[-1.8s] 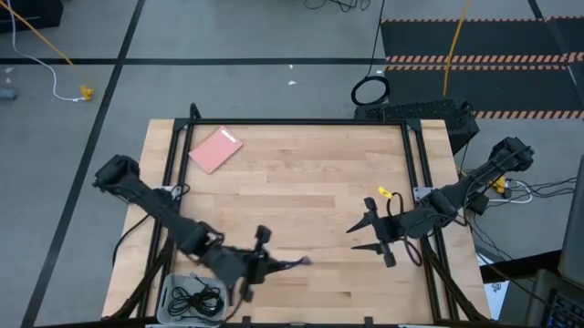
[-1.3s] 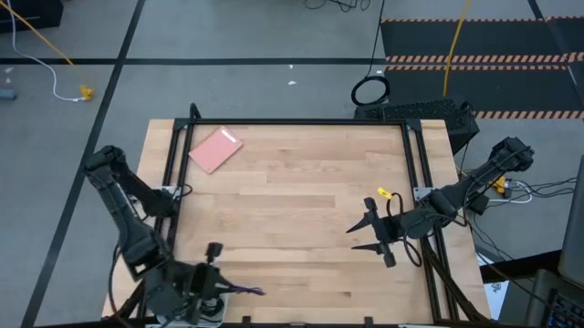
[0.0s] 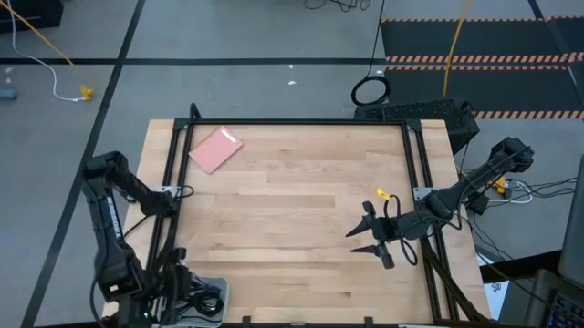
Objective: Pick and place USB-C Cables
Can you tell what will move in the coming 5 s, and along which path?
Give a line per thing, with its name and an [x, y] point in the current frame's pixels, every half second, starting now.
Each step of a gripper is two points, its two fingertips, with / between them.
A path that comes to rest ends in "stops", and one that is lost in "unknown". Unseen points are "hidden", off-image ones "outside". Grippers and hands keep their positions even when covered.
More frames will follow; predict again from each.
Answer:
robot's left gripper: [201, 287]/[201, 289] [191, 294]/[191, 298] [192, 295]/[192, 300] [218, 278]/[218, 279] [267, 244]/[267, 245] [280, 207]/[280, 208] [267, 197]/[267, 198] [253, 195]/[253, 197] [247, 198]/[247, 199] stops
robot's right gripper: [350, 250]/[346, 237] [350, 250]/[346, 237] [350, 250]/[346, 237] [350, 251]/[345, 237] [347, 234]/[345, 227] [361, 221]/[360, 220] [363, 215]/[363, 215] [354, 210]/[354, 210] [351, 207]/[351, 207] [351, 204]/[351, 204] [355, 196]/[355, 196]

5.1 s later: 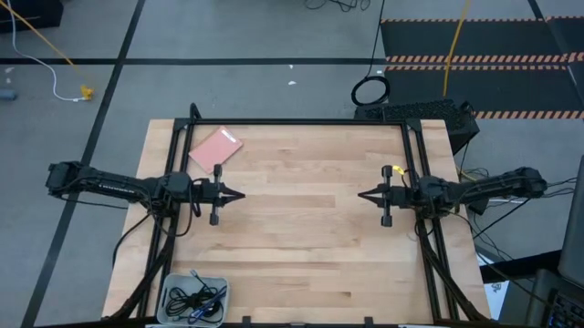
robot's left gripper: [245, 196]/[245, 197] [245, 195]/[245, 196] [245, 195]/[245, 195] [245, 195]/[245, 195] [244, 196]/[244, 196] [237, 198]/[237, 199] [236, 204]/[236, 204] [227, 204]/[227, 204] [229, 193]/[229, 194] stops

